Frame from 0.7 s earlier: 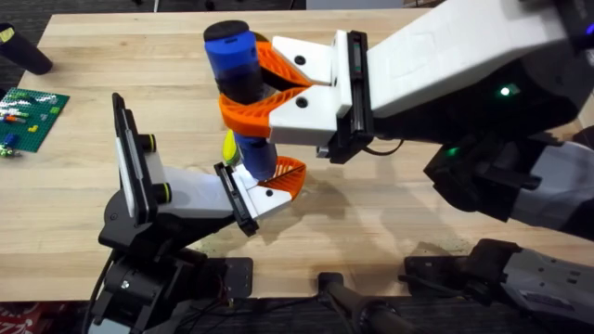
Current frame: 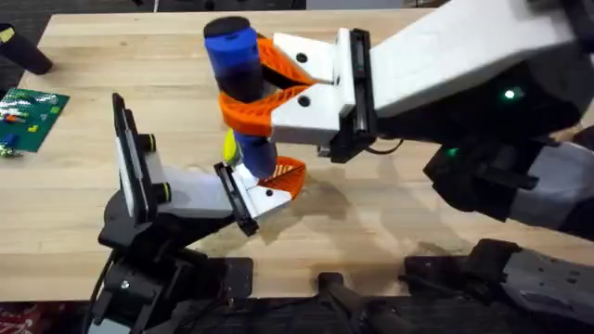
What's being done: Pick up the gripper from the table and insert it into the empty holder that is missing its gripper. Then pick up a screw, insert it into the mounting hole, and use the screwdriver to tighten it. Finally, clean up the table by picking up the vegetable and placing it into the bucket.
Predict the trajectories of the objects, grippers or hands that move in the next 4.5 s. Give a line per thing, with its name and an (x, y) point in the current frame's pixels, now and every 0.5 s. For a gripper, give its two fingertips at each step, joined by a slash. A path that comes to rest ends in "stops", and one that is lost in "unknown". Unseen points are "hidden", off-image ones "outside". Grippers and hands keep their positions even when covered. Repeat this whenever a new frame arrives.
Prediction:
blue electric screwdriver: (243, 96) (245, 85) (248, 76) (248, 77) (245, 81) (245, 82) (223, 49) (238, 46) (281, 68) (320, 84)
robot's right gripper: (221, 74)/(222, 72) (221, 60)/(222, 58) (228, 51)/(228, 49) (227, 53)/(227, 51) (224, 58)/(224, 56) (224, 59)/(224, 57) outside (201, 42)/(201, 40) (284, 26)/(284, 24) (333, 46)/(333, 45)

